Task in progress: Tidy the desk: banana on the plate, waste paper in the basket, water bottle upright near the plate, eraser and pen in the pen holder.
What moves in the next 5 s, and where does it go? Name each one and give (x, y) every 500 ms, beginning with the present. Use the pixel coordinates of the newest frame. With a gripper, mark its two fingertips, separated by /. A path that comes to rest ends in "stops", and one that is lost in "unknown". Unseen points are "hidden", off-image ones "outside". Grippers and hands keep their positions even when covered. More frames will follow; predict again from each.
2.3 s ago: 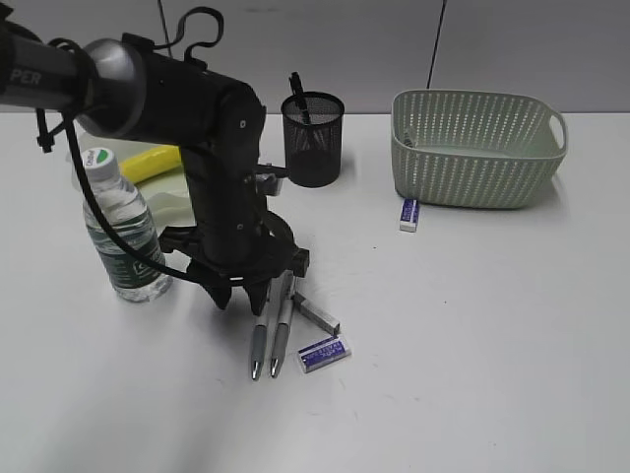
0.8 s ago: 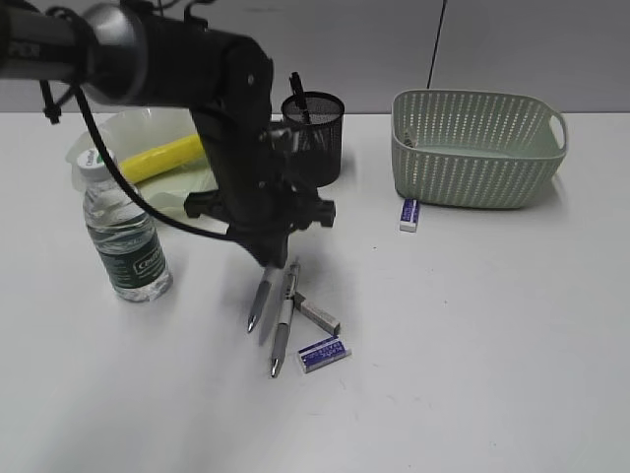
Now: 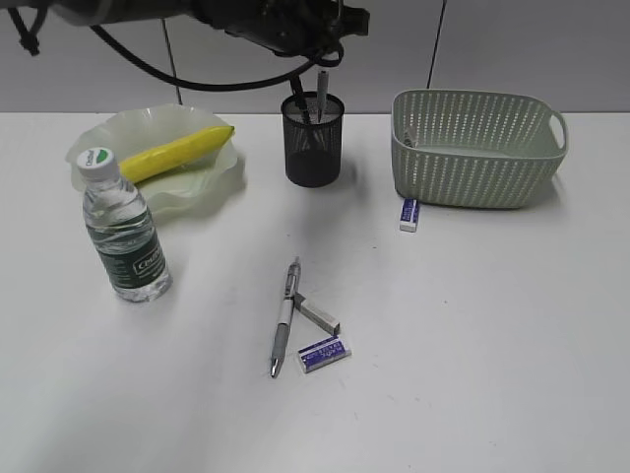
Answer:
grey and light blue pen: (323, 63) (313, 99) (310, 115) (309, 121) (308, 122) (308, 122) (308, 122) (308, 122) (308, 122) (308, 122) hidden
robot's left gripper: (325, 45)/(332, 45) (312, 44)/(318, 44) (303, 59)/(318, 58) outside outside outside outside outside stops
robot's right gripper: outside outside outside outside outside outside outside (573, 154)/(625, 115) (364, 154)/(407, 144) (291, 251)/(333, 245) (258, 323)/(299, 315)

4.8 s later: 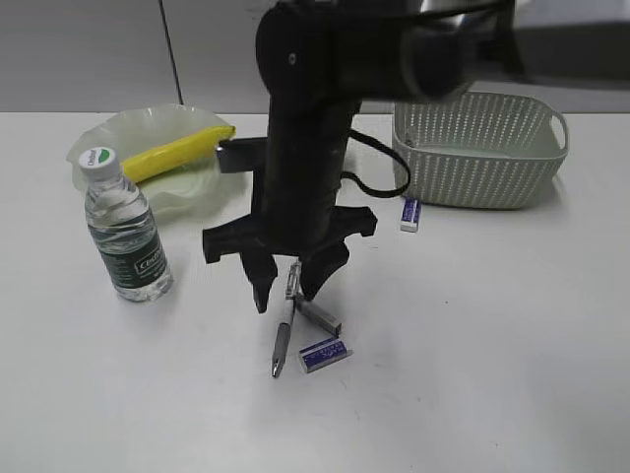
grey and white pen: (285, 317) (284, 317) (275, 317) (264, 182) (285, 64) (306, 34) (306, 80) (320, 120) (322, 124) stops
robot's right gripper: (261, 297)/(304, 289) (255, 339)/(295, 331) (266, 335)/(276, 333) (262, 225)/(272, 223) (304, 55)/(314, 54) (298, 50)/(307, 49) (311, 93)/(319, 91) (315, 87)/(355, 76) (403, 71)/(447, 54) (558, 100)/(606, 80) outside

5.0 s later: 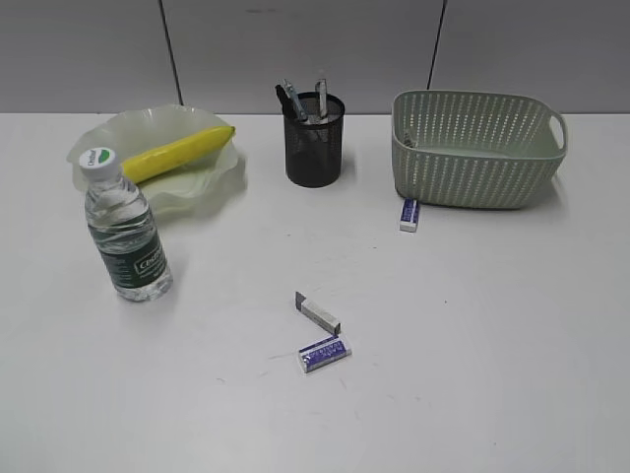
blue and white eraser: (324, 354) (324, 354) (324, 354) (324, 353) (324, 353) (324, 352) (322, 230) (319, 91) (316, 54) hidden hidden
grey and white eraser: (318, 313) (318, 313) (318, 313) (318, 313) hidden hidden hidden hidden (308, 305) stops
robot's left gripper: outside outside (216, 264)/(235, 293) (293, 312)/(312, 345) (313, 336)/(330, 373) (309, 340)/(321, 365) (355, 261)/(364, 276) (318, 40)/(332, 47) (310, 77)/(322, 81) (299, 84)/(319, 87) (291, 16)/(322, 20)

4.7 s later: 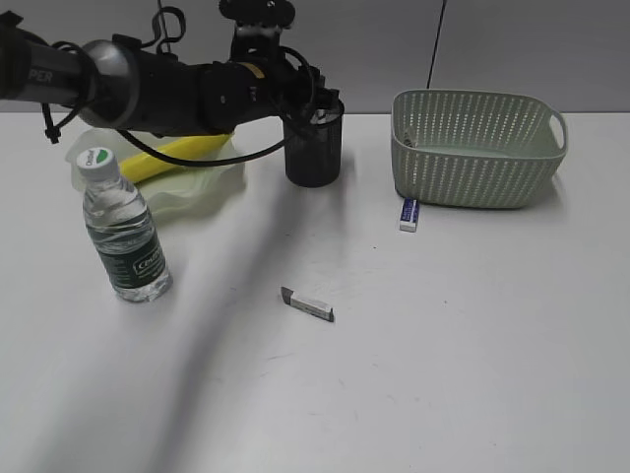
blue and white eraser: (409, 215) (409, 215) (409, 215) (409, 215) (409, 215) (409, 215) (409, 215) (409, 215) (409, 215) (411, 215) (397, 206)
robot's left gripper: (295, 82)/(322, 87) outside outside outside outside outside stops
robot's right gripper: outside outside outside outside outside (488, 99)/(532, 85) (381, 179)/(428, 178) (380, 219)/(432, 223) (393, 205)/(439, 213) (396, 219)/(424, 224) (402, 219)/(417, 220)

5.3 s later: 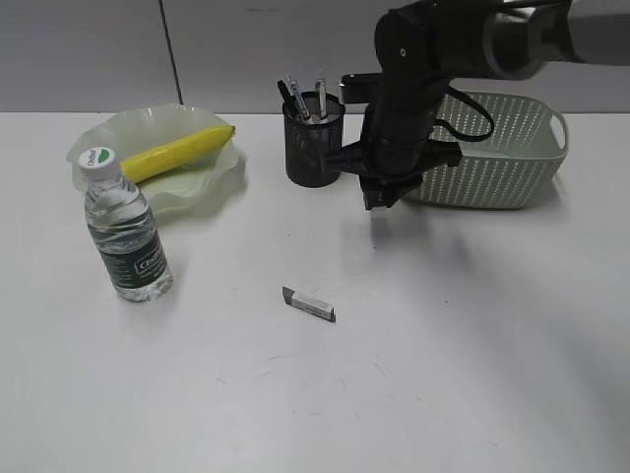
blue and white eraser: (379, 196) (355, 164) hidden (314, 75) hidden hidden hidden hidden hidden hidden hidden
robot's left gripper: outside outside outside outside outside outside outside outside outside/(8, 233) (236, 188)/(255, 209) (291, 220)/(295, 249)
robot's right gripper: (372, 202)/(387, 201) (332, 109)/(348, 108) (302, 88)/(316, 86) (318, 89)/(331, 87) (313, 93)/(338, 89) (364, 80)/(394, 75) (510, 122)/(543, 110) outside outside outside outside

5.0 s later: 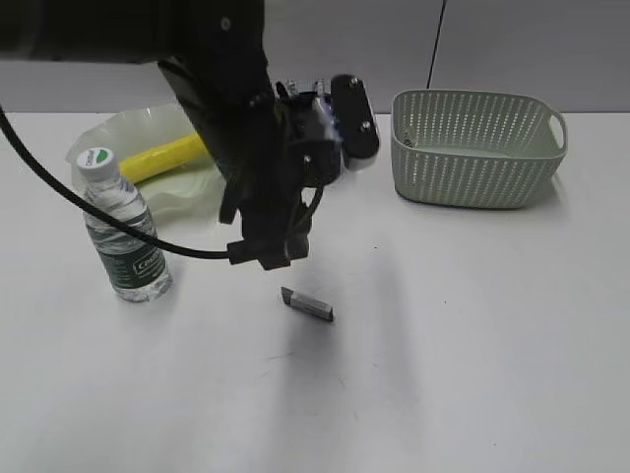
grey and white eraser: (308, 305) (308, 305) (308, 305) (316, 301) (316, 118) (295, 55) (298, 71) (309, 77) (316, 80) hidden hidden
robot's left gripper: (291, 220)/(295, 249) (313, 272)/(311, 307) (314, 296)/(310, 324) (314, 300)/(313, 313) (337, 107)/(343, 118) (283, 74)/(293, 77) (290, 78)/(300, 80) (307, 75)/(317, 77) (313, 83)/(330, 86) (313, 39)/(336, 42) outside

